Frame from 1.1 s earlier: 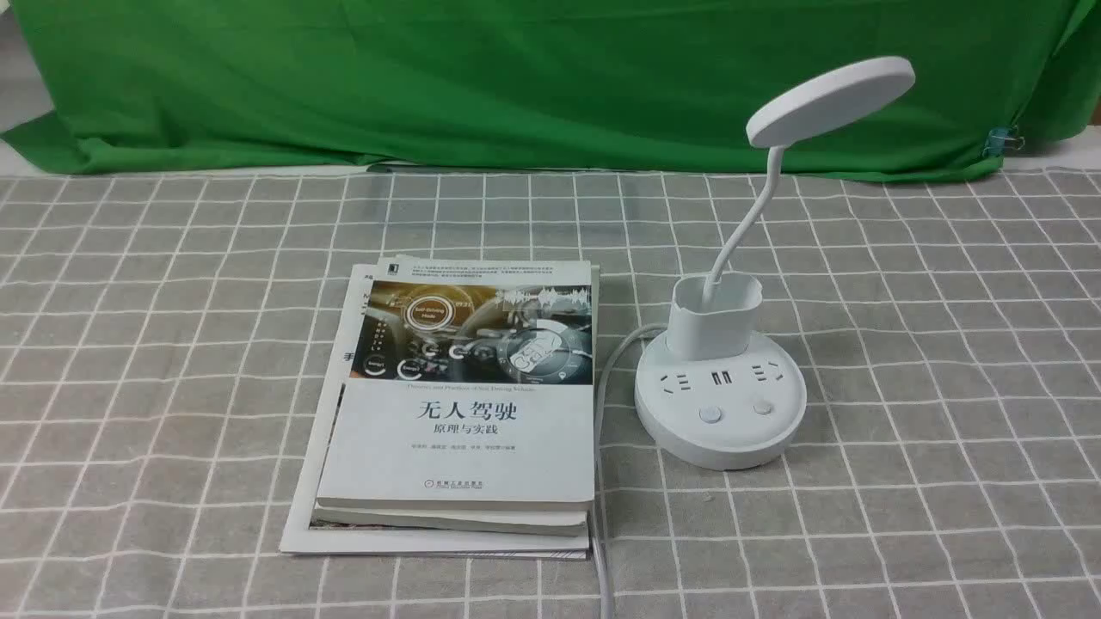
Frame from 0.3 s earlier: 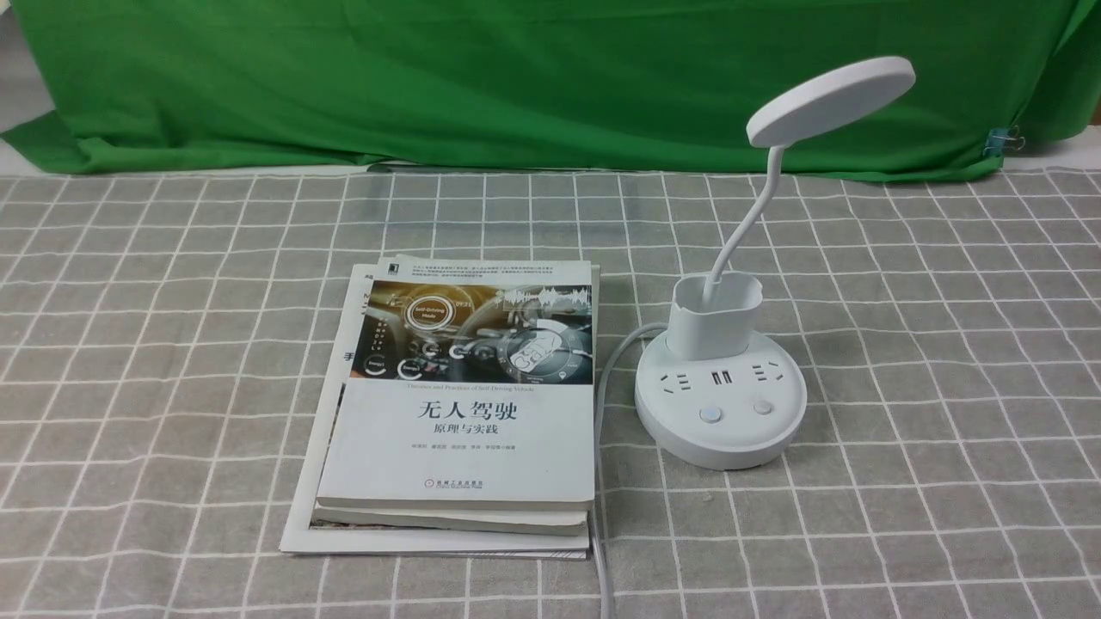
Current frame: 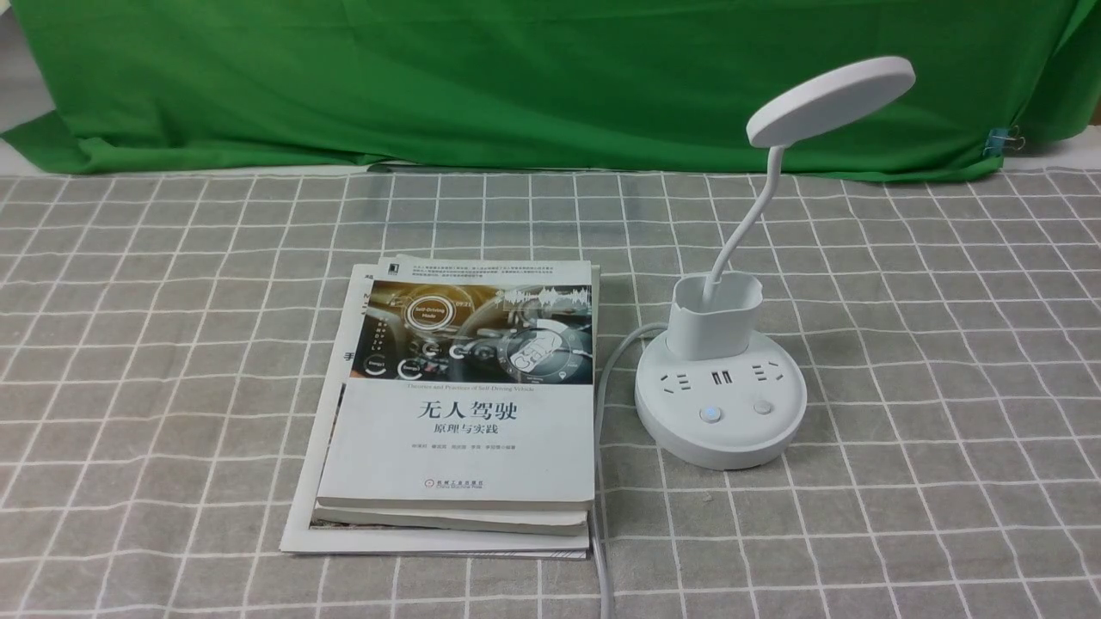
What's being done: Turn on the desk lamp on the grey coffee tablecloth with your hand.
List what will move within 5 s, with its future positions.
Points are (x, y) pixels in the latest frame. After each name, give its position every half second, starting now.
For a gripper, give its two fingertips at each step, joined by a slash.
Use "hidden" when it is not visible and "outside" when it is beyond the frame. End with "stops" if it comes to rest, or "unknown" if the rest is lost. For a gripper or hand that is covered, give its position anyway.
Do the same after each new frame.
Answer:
robot's right gripper: outside outside outside (845, 411)/(849, 409) (773, 379)/(776, 378) (764, 403)/(767, 401) (766, 375)/(769, 374) (762, 397)/(766, 396) (828, 419)/(832, 417) (993, 514)/(999, 512) outside

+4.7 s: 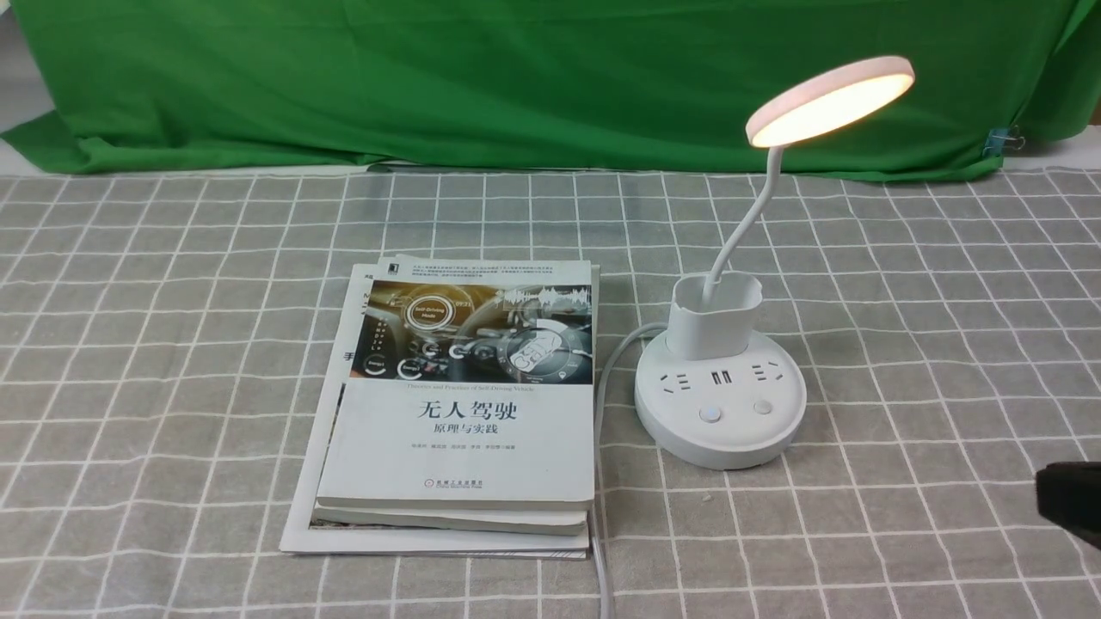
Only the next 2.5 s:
robot's right gripper: (1049, 491)/(1058, 488) outside outside outside stops

